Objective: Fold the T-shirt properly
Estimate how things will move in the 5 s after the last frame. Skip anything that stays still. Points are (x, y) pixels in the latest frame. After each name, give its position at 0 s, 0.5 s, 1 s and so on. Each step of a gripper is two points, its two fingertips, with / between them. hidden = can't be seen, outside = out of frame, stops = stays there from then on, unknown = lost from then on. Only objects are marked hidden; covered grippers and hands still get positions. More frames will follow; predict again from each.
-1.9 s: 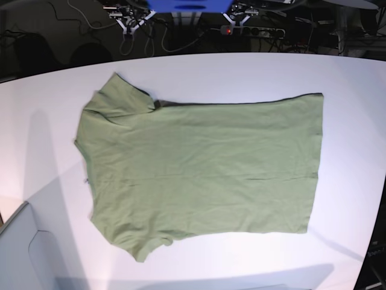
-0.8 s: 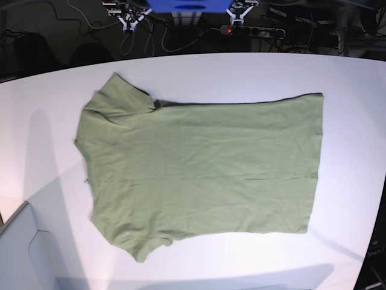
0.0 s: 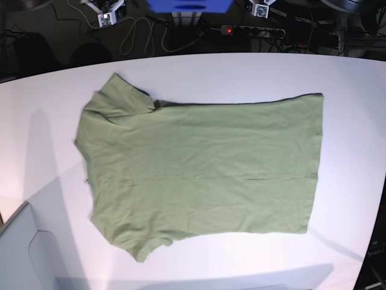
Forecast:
robot's left gripper: (256, 8)/(256, 8) (294, 45)/(290, 45) (326, 79)/(311, 81) (330, 90)/(317, 94) (342, 95)/(328, 100) (334, 92)/(323, 96) (328, 93)/(328, 94) (328, 93)/(328, 93) (328, 92)/(327, 92) (328, 91)/(328, 92) (327, 83)/(326, 84)
robot's right gripper: (118, 17)/(117, 17) (113, 55)/(112, 55) (129, 76)/(110, 82) (128, 74)/(109, 79) (128, 74)/(109, 79) (128, 78)/(109, 83) (108, 83)/(90, 87) (110, 81)/(93, 85) (116, 84)/(99, 88) (115, 82)/(114, 82) (108, 80)/(108, 80)

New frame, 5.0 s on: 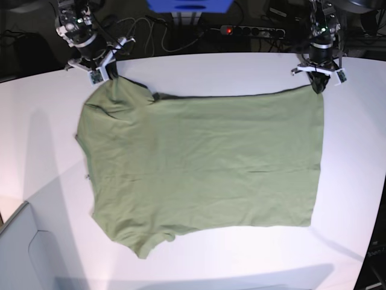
robot's left gripper: (327, 83)/(326, 84) (322, 70)/(321, 71) (325, 75)/(324, 75) (338, 100)/(338, 101) (340, 113)/(339, 113) (339, 119)/(338, 119) (334, 125)/(333, 125) (339, 122)/(330, 128) (349, 106)/(338, 114) (341, 103)/(330, 111) (332, 107)/(326, 112)
robot's right gripper: (108, 80)/(108, 80) (102, 76)/(101, 76) (98, 85)/(97, 86) (94, 119)/(93, 119) (105, 143)/(104, 144) (102, 152)/(101, 152) (105, 154)/(104, 154) (111, 149)/(96, 154) (96, 143)/(77, 147) (92, 129)/(71, 134) (83, 131)/(63, 134)

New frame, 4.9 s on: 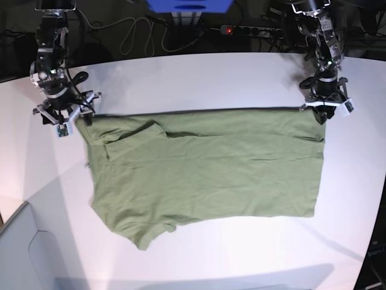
green T-shirt: (200, 169) (200, 168) (200, 166) (197, 167) (196, 157) (195, 146) (195, 133) (193, 127) (192, 123) stops
robot's left gripper: (333, 108)/(326, 112) (329, 109)/(328, 109) (328, 107)/(327, 107) (335, 123)/(334, 124) (339, 130)/(338, 130) (331, 87)/(330, 88) (327, 72)/(326, 73) (326, 66)/(325, 66) (327, 66)/(326, 67) (332, 68)/(323, 72) (356, 88)/(347, 94)
robot's right gripper: (83, 128)/(62, 131) (88, 125)/(70, 129) (83, 125)/(81, 126) (71, 153)/(69, 153) (69, 150)/(67, 151) (72, 111)/(70, 112) (74, 97)/(73, 98) (69, 89)/(67, 90) (72, 81)/(70, 82) (79, 79)/(64, 86) (78, 111)/(56, 119)

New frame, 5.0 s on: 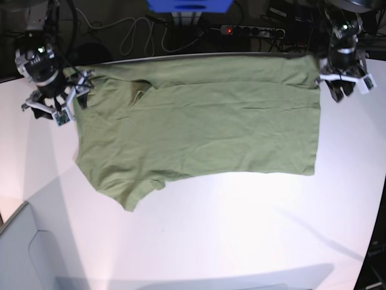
robot's left gripper: (356, 88)/(347, 94) (356, 143)/(348, 149) (331, 177)/(319, 183) (326, 173)/(315, 178) (328, 170)/(316, 175) (322, 170)/(321, 171) (317, 170)/(316, 170) (316, 169)/(315, 169) (316, 169)/(315, 169) (314, 164)/(313, 164) (325, 163)/(325, 163)
robot's right gripper: (78, 111)/(56, 119) (84, 138)/(62, 147) (84, 130)/(62, 138) (83, 132)/(62, 140) (81, 144)/(60, 151) (89, 198)/(68, 202) (125, 207)/(106, 209) (130, 201)/(112, 202) (125, 207)/(125, 207) (122, 200)/(121, 200) (113, 179)/(112, 179)

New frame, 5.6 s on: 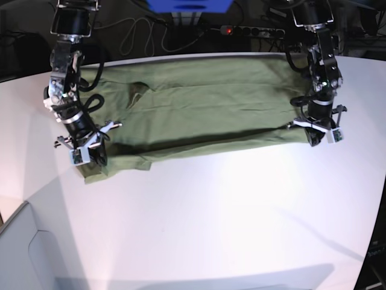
green T-shirt: (191, 111) (191, 108) (191, 108) (191, 107) (191, 106) (191, 105) stops
robot's left gripper: (324, 142)/(323, 143) (323, 138)/(322, 139) (321, 137)/(320, 138) (320, 134)/(319, 134) (320, 136)/(319, 137) (320, 126)/(319, 127) (328, 123)/(327, 123) (324, 118)/(323, 118) (324, 118)/(323, 118) (328, 118)/(323, 120) (335, 122)/(323, 127)
robot's right gripper: (97, 166)/(97, 166) (101, 149)/(101, 150) (102, 141)/(101, 141) (94, 140)/(93, 140) (91, 137)/(90, 137) (90, 137)/(89, 137) (95, 132)/(94, 132) (95, 127)/(95, 127) (100, 121)/(92, 122) (97, 146)/(76, 148) (85, 157)/(84, 157)

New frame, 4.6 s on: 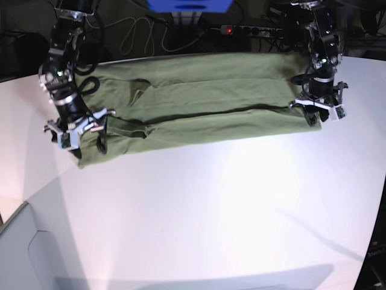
robot's left gripper: (332, 119)/(322, 123) (332, 121)/(321, 125) (327, 112)/(316, 117) (328, 113)/(317, 117) (334, 114)/(322, 119) (330, 117)/(320, 122) (330, 119)/(320, 124) (324, 119)/(324, 119) (325, 120)/(324, 120) (323, 110)/(322, 110) (324, 105)/(321, 106)
robot's right gripper: (96, 154)/(75, 157) (85, 159)/(85, 159) (80, 170)/(79, 170) (73, 171)/(73, 171) (73, 163)/(72, 163) (89, 152)/(88, 153) (88, 153)/(87, 153) stops

